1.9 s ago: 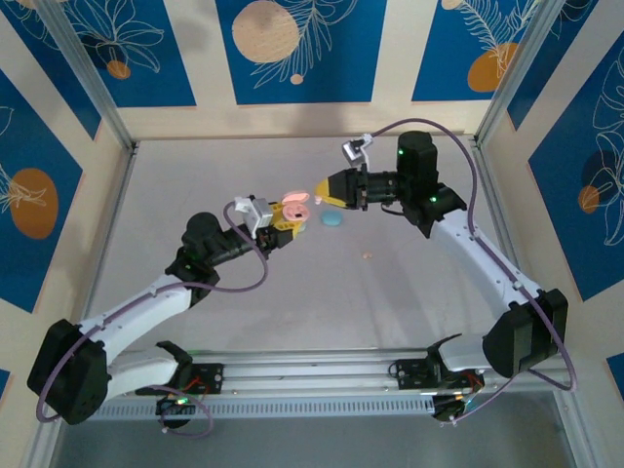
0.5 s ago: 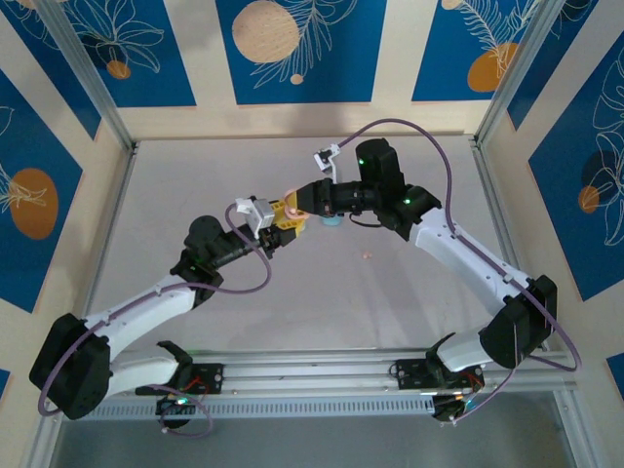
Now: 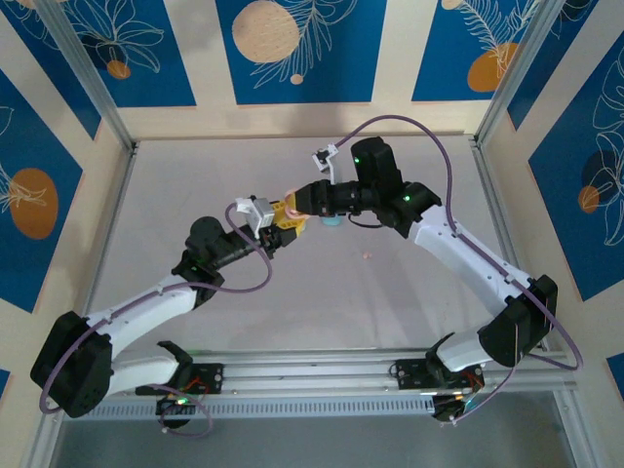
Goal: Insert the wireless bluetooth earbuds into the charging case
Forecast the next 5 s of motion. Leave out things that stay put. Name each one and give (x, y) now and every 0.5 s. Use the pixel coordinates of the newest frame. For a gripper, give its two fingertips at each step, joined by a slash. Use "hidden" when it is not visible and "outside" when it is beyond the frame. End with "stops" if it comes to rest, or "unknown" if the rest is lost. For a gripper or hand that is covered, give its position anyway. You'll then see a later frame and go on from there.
robot's right gripper: (289, 204)/(293, 204) (289, 205)/(294, 205) (290, 206)/(296, 206) (292, 207)/(299, 208) (312, 204)/(322, 203) (375, 221)/(387, 230) (360, 240)/(374, 247) (355, 243)/(369, 248) (355, 258)/(369, 263) (359, 251)/(372, 256) (362, 253)/(370, 256)

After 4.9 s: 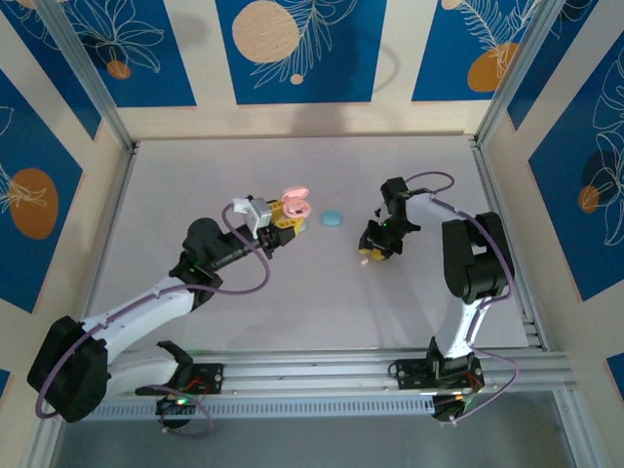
pink charging case: (295, 203) (296, 204) (296, 204) (297, 205) (297, 206) (298, 213) stops
pink earbud: (291, 207) (292, 208) (292, 208) (292, 209) (293, 210) (294, 215) stops
pink earbud: (365, 261) (363, 261) (359, 260) (353, 249) (348, 237) (333, 216) (321, 217) (315, 217) (310, 217) stops
robot's left gripper: (294, 207)/(300, 217) (294, 208)/(301, 217) (294, 208)/(301, 218) (294, 208)/(301, 218) (295, 210)/(301, 219) (296, 217)/(302, 226) stops
robot's right gripper: (362, 252)/(371, 255) (359, 256)/(367, 260) (357, 256)/(363, 259) (353, 253)/(358, 255) (348, 234)/(353, 236) (334, 212)/(340, 213) (321, 213)/(327, 213) (313, 213)/(318, 212) (310, 218)/(316, 216) (307, 220)/(315, 217) (305, 220)/(317, 216)

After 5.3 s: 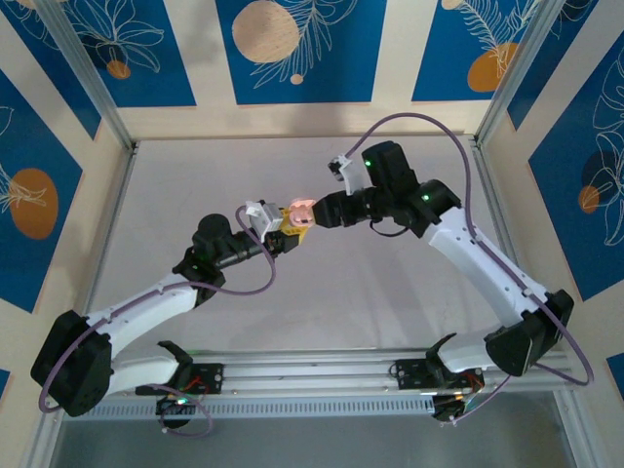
pink charging case: (302, 214) (309, 217) (325, 225) (334, 229) (334, 226) (332, 222) (331, 215) (331, 212) (331, 209) (344, 203) (354, 215)
pink earbud: (297, 215) (304, 219) (319, 228) (329, 230) (329, 228) hidden hidden hidden hidden hidden hidden
pink earbud: (306, 216) (313, 220) (330, 229) (339, 232) (339, 230) hidden hidden hidden hidden hidden hidden
robot's left gripper: (300, 217)/(305, 226) (303, 216)/(308, 226) (327, 229)/(330, 241) (332, 230)/(335, 242) (331, 225)/(335, 237) (329, 220)/(334, 231) (329, 211)/(334, 222) (330, 210)/(335, 221) (330, 208)/(336, 221) (322, 202)/(337, 229) (287, 189)/(315, 210)
robot's right gripper: (312, 214)/(325, 210) (350, 195)/(368, 195) (368, 183)/(380, 194) (350, 186)/(358, 195) (336, 202)/(346, 209) (333, 208)/(344, 214) (344, 196)/(349, 207) (331, 209)/(333, 216) (331, 211)/(332, 215) (344, 196)/(345, 199) (360, 207)/(364, 211)

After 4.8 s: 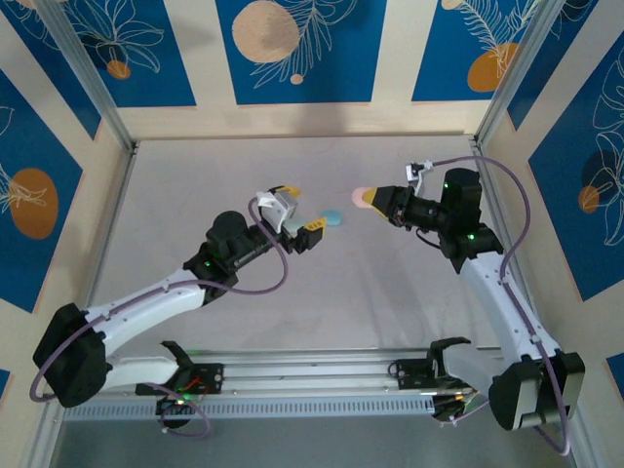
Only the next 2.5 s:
pink charging case: (364, 198) (340, 241) (327, 254) stops
robot's left gripper: (301, 193)/(325, 218) (272, 186)/(304, 205) (263, 191)/(296, 208) (258, 193)/(294, 209) (186, 213)/(224, 214) (186, 230)/(221, 232)
robot's right gripper: (365, 196)/(368, 200) (338, 234)/(343, 239) (323, 246)/(330, 252) (343, 235)/(361, 248) (397, 222)/(423, 226) (395, 226)/(420, 223)

